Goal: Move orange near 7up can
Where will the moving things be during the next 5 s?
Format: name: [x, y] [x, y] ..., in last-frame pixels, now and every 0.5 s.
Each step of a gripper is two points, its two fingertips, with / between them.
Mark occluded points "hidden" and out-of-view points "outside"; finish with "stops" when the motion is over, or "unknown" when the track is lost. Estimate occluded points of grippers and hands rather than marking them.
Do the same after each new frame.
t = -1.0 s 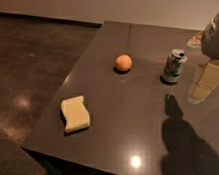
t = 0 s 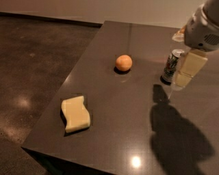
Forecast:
orange: [124, 63] [124, 63] [124, 63] [124, 63] [124, 63] [124, 63] [124, 63] [124, 62] [125, 61] [133, 58] [141, 58]
robot gripper: [176, 87]/[176, 38] [164, 80]/[164, 36] [151, 72]/[152, 35] [139, 70]/[141, 38] [132, 72]/[135, 42] [126, 74]/[130, 45] [123, 75]/[127, 47] [122, 73]/[126, 50] [123, 69]/[126, 56] [131, 65]/[134, 53] [138, 66]/[141, 53]

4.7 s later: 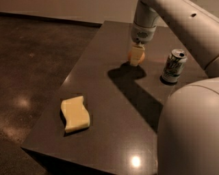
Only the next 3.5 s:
orange: [136, 56] [143, 59] [150, 61] [156, 63] [158, 64] stops
robot gripper: [134, 64]/[137, 52] [141, 66]/[143, 54] [147, 69]/[150, 56] [153, 71]/[156, 58] [154, 71]/[158, 58] [155, 71]/[158, 56] [154, 71]/[158, 50] [153, 71]/[158, 46]

